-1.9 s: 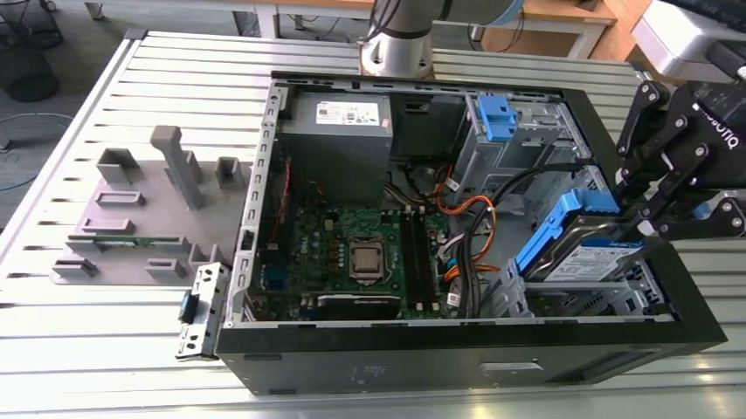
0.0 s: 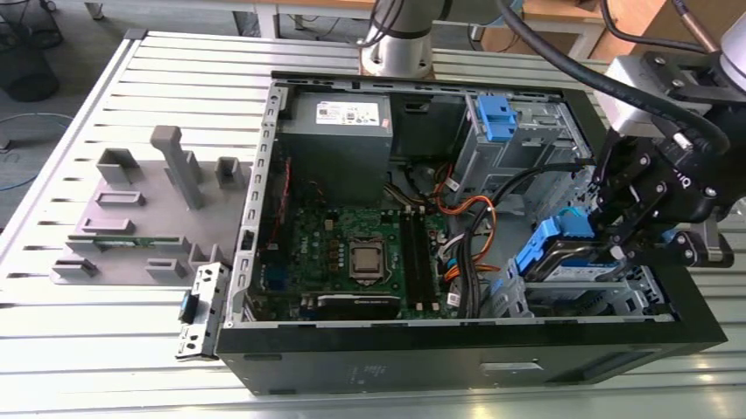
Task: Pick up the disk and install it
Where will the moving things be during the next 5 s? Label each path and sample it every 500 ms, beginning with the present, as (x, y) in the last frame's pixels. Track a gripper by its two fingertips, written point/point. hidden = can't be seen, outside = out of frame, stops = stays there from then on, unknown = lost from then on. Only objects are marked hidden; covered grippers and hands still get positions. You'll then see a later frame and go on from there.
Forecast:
hard disk in blue caddy: (577, 257) (574, 261) (571, 264) (568, 269) (563, 273) (559, 279) stops
gripper: (590, 233)/(600, 257) (586, 239)/(595, 262) (581, 244)/(590, 267) (577, 249)/(585, 272) (575, 251)/(583, 274) (574, 248)/(585, 277) (573, 245)/(586, 280) (573, 244)/(586, 279) (575, 242)/(588, 277) stops

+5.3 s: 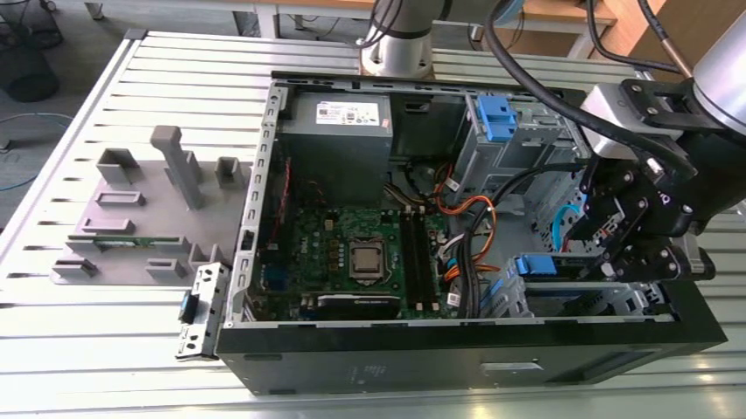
gripper: (579, 237)/(593, 273) (579, 237)/(593, 273) (580, 237)/(593, 272) (584, 232)/(599, 268) (590, 225)/(606, 262) (591, 223)/(606, 259) (589, 218)/(604, 253) (590, 215)/(605, 250) (593, 213)/(608, 248) (594, 215)/(609, 250) (590, 219)/(605, 253)

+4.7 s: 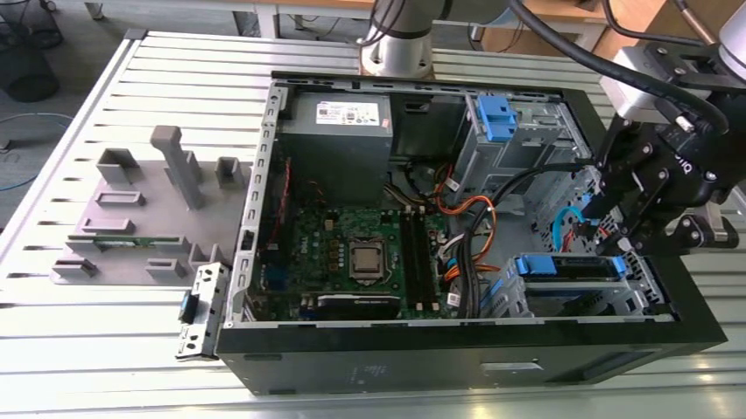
gripper: (592, 217)/(607, 251) (589, 220)/(603, 254) (588, 221)/(602, 255) (588, 222)/(602, 255) (590, 228)/(599, 250) (593, 236)/(595, 242) (593, 236)/(595, 242) (592, 236)/(595, 242) (593, 237)/(596, 243) (590, 238)/(593, 243) (586, 239)/(588, 245)

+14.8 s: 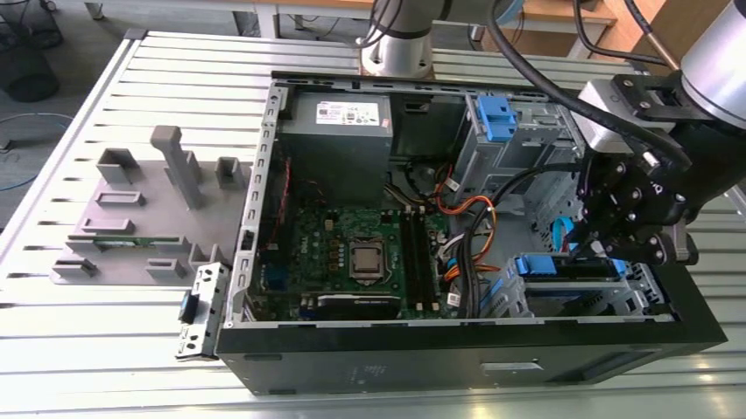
gripper: (577, 240)/(583, 252) (577, 240)/(583, 253) (582, 240)/(588, 252) (587, 240)/(593, 252) (587, 237)/(593, 249) (588, 236)/(593, 248) (591, 236)/(597, 248) stops

